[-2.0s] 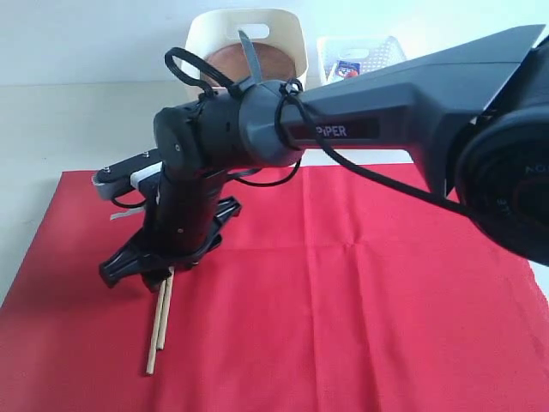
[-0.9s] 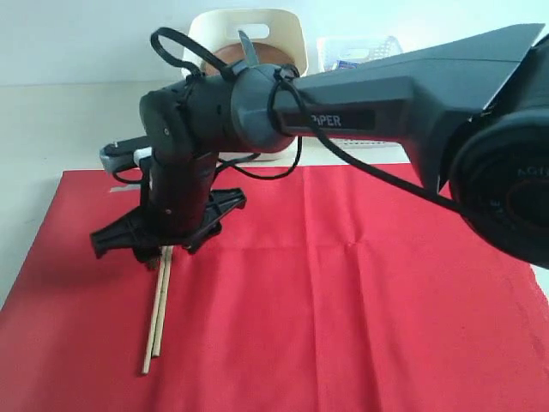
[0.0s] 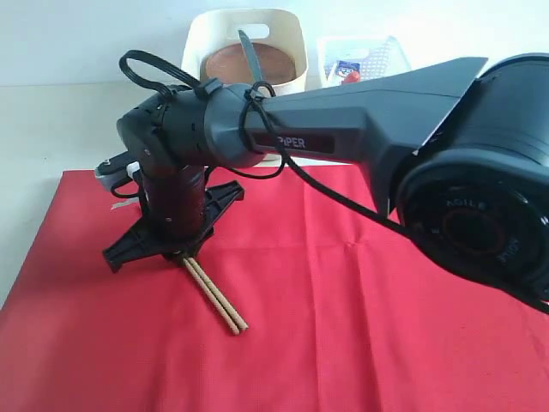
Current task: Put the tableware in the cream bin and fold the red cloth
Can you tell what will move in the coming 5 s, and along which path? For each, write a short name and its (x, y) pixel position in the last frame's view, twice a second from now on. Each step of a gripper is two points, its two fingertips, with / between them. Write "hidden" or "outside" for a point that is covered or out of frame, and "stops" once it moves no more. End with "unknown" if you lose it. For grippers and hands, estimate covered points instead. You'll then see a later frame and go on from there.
wooden chopstick: (185, 261) (166, 229) (185, 135) (201, 79) (217, 33) (223, 10) (210, 48) (196, 85) stops
wooden chopstick: (190, 258) (172, 227) (192, 133) (208, 78) (223, 33) (229, 10) (231, 38) (232, 65) stops
robot's right gripper: (176, 265)/(187, 258) (151, 222)/(163, 215) (172, 123)/(185, 119) (187, 34)/(200, 32) outside outside outside outside outside (310, 24)/(310, 24) (345, 160)/(345, 160)

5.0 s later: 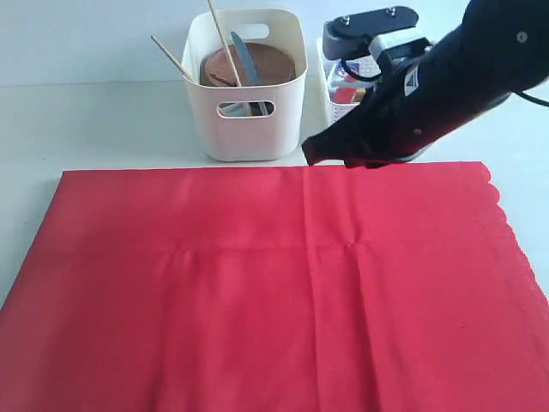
red cloth: (276, 296) (276, 296) (276, 296) (276, 296) (266, 297) (251, 295) (244, 292) (245, 289) (262, 287) (301, 289) (340, 292)
robot's left gripper: outside outside outside/(45, 249) (39, 274)/(87, 264) (61, 268)/(63, 268) (18, 254)/(20, 253) (8, 204)/(10, 204) (88, 179)/(90, 179) (207, 119)/(209, 120) (435, 132)/(438, 133) (455, 166)/outside
robot's right gripper: (345, 160)/(345, 160) (362, 215)/(363, 215) (359, 209)/(359, 209) (358, 208)/(359, 208) (359, 209)/(359, 209) (358, 239)/(358, 239) (340, 302)/(340, 302) (339, 233)/(340, 233) outside outside outside

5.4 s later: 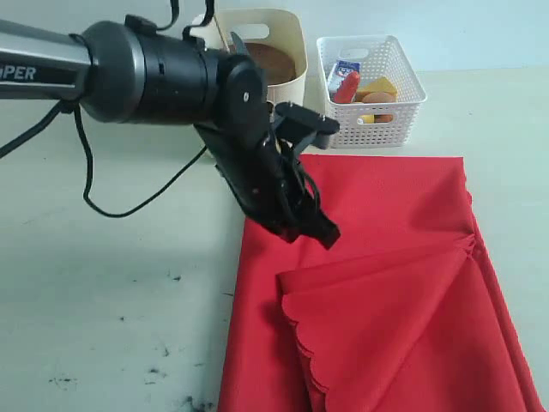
red cloth: (371, 294) (371, 294) (371, 294) (371, 294) (371, 294) (376, 293) (407, 289) (477, 276) (491, 273) (514, 271) (532, 270)
robot's left gripper: (319, 245)/(320, 246) (327, 277)/(328, 278) (520, 406)/(521, 407) (398, 313)/(399, 314) (238, 189)/(239, 189) (85, 216)/(86, 216) (63, 231)/(64, 232) (57, 219)/(58, 219) (58, 213)/(59, 214) stops
robot's right gripper: outside outside outside outside (378, 195)/(378, 194) (341, 276)/(341, 275) (382, 264)/(383, 264) (504, 238)/(505, 238) (401, 222)/(402, 222) (511, 232)/(511, 232) outside

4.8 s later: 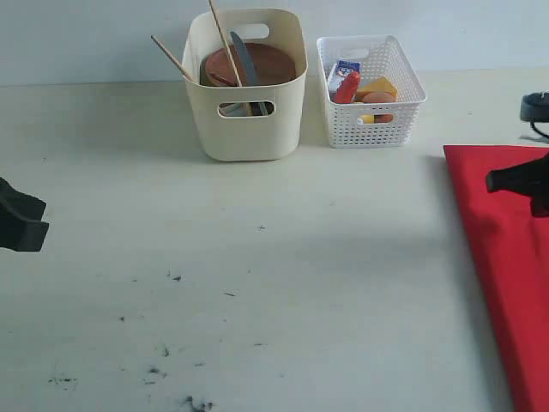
red cloth: (532, 270) (532, 270) (502, 195) (495, 179) (488, 164) (485, 158) (485, 156) (488, 148) (492, 142) stops
robot's left gripper: (58, 213)/(59, 214) (58, 213)/(59, 213) (53, 212)/(54, 212) (52, 213)/(53, 213) (51, 215)/(53, 215) (47, 229)/(48, 230) (40, 230)/(41, 230) (40, 230)/(41, 230) (40, 230)/(41, 230) (28, 204)/(29, 204) outside
robot's right gripper: (535, 212)/(535, 212) outside (520, 193)/(520, 192) (517, 144)/(517, 144) outside (540, 95)/(540, 95) outside outside outside outside outside

